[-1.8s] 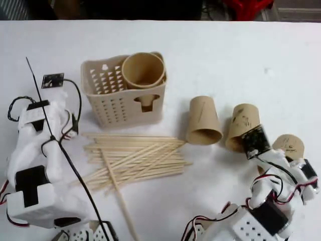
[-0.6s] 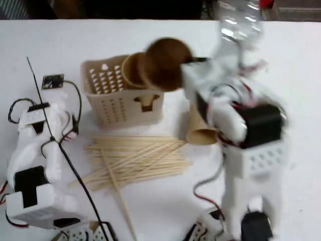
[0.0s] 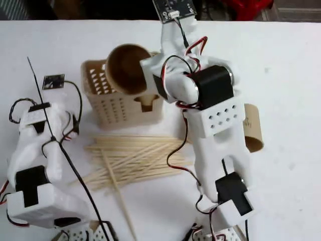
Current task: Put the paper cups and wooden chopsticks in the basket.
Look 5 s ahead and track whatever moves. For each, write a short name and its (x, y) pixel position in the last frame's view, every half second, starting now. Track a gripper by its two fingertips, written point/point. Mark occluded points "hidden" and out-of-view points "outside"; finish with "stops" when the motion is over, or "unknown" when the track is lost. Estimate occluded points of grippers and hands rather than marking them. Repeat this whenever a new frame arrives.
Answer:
brown paper cup: (130, 71) (134, 71) (137, 70) (138, 69) (141, 71) stops
right gripper: (146, 60)/(152, 58) (150, 59)/(155, 57) (148, 43)/(168, 47) (148, 46)/(172, 48) (146, 53)/(166, 49) (143, 53)/(163, 46) (183, 62)/(204, 58) (237, 110)/(263, 101) (242, 136)/(265, 120) (243, 138)/(265, 120) (244, 138)/(259, 126)

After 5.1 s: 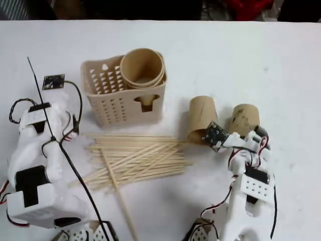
brown paper cup with writing: (242, 128) (243, 143) (254, 146) (262, 142) (238, 110) (178, 74) (145, 70) (144, 68) stops
right gripper: (244, 138)/(258, 128) (252, 147)/(260, 141) (262, 145)/(270, 140) (270, 138)/(277, 134) (251, 106)/(259, 102) (198, 67)/(207, 64) (162, 59)/(171, 57) (160, 57)/(169, 54) (159, 56)/(168, 54) (158, 56)/(168, 53) (157, 54)/(167, 51)

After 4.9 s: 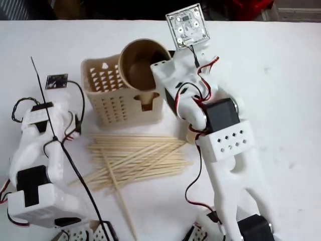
brown paper cup with writing: (144, 67) (143, 63) (142, 57) (140, 58) (142, 70) stops
brown paper cup: (204, 121) (204, 121) (204, 121) (204, 121) (204, 121) (204, 121) (204, 121) (204, 121) (204, 121) (203, 120) (194, 125)
right gripper: (157, 55)/(167, 52) (156, 51)/(165, 48) (155, 45)/(164, 43) (153, 46)/(161, 44) (151, 51)/(171, 49) (150, 66)/(166, 62) (156, 68)/(174, 64) (182, 83)/(206, 73) (210, 114)/(238, 94) (207, 120)/(230, 100) (199, 128)/(211, 117)

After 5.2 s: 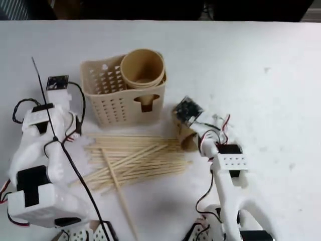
brown paper cup: (188, 129) (202, 116) (179, 92) (148, 76) (146, 72) (146, 69) (149, 63) (147, 64) (142, 66) stops
brown paper cup with writing: hidden hidden hidden hidden hidden (287, 74) (220, 133) (193, 159) (203, 183) stops
wooden chopstick: (143, 177) (148, 185) stops
right gripper: (195, 132)/(201, 128) (212, 113)/(220, 110) (195, 84)/(204, 81) (164, 64)/(173, 60) (159, 57)/(168, 54) (154, 57)/(168, 52) (152, 40)/(183, 38) (149, 23)/(191, 27) (144, 21)/(185, 23) (171, 92)/(202, 79) (188, 150)/(209, 125)

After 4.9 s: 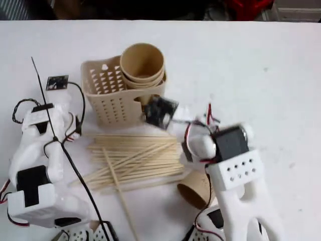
brown paper cup with writing: (202, 182) (202, 182) (202, 182) (204, 180) (209, 178) (215, 173) (209, 124) (194, 81) (157, 62) (147, 60) (144, 62)
right gripper: (187, 144)/(209, 119) (193, 177)/(208, 149) (192, 182)/(202, 152) (193, 187)/(199, 159) (207, 175)/(215, 159) (217, 165)/(224, 158) (221, 117)/(229, 114) (210, 69)/(220, 67) (171, 51)/(180, 48) (160, 48)/(169, 46) (157, 51)/(165, 48)

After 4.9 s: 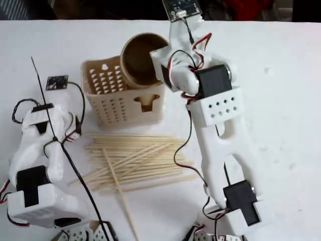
brown paper cup: (143, 75) hidden hidden hidden (141, 67) (143, 75) (143, 75) (143, 74) (144, 75) (144, 77) hidden
brown paper cup with writing: (142, 72) hidden hidden hidden (140, 63) (143, 72) (143, 72) (143, 71) (144, 73) (144, 75) hidden
brown paper cup: (142, 66) hidden hidden hidden (138, 58) (143, 67) (143, 68) (143, 69) (143, 70) (145, 73) (146, 75)
brown paper cup with writing: (145, 61) (137, 65) (138, 66) (140, 60) (137, 49) (149, 57) (146, 61) (143, 64) (143, 68) (144, 71) (146, 73)
right gripper: (158, 50)/(167, 48) (151, 54)/(159, 51) (150, 53)/(159, 50) (145, 46)/(156, 42) (137, 45)/(149, 40) (150, 52)/(162, 48) (149, 56)/(161, 52) (148, 61)/(160, 56) (151, 64)/(162, 60) (154, 67)/(165, 63) (155, 71)/(166, 67)

